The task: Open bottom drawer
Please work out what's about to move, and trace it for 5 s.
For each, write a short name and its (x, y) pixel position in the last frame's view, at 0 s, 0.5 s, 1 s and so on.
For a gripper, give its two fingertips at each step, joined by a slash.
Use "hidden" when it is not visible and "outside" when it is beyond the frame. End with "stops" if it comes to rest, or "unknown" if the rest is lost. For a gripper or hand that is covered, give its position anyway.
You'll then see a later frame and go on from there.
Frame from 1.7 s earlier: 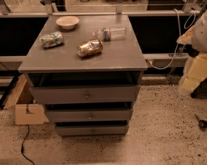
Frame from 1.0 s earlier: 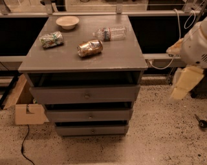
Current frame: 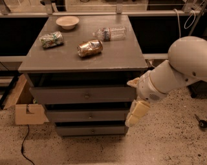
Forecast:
white gripper with yellow fingers: (127, 83)/(127, 126) (128, 96)/(130, 136) (127, 106)/(129, 142) (123, 113)/(126, 145) (120, 120)/(122, 149) (117, 121)/(120, 148) (114, 121)/(117, 147) (113, 123)/(116, 148) (112, 122)/(114, 148) (112, 122)/(113, 147) (111, 121)/(111, 144)

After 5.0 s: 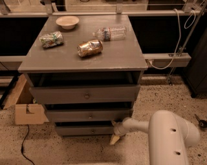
gray drawer with round knob: (92, 129) (92, 129) (92, 129) (92, 131) (92, 132) (92, 132) (92, 132) (92, 133) (92, 135) (92, 138) (92, 142)
white gripper with yellow fingers: (111, 121)/(111, 144) (111, 121)/(109, 142) (110, 123)/(109, 140) (110, 125)/(109, 138) (110, 128)/(109, 135) (110, 128)/(109, 135) (110, 128)/(109, 142) (110, 129)/(110, 153) (110, 131)/(111, 159) (109, 139)/(109, 157) (108, 147)/(109, 156)

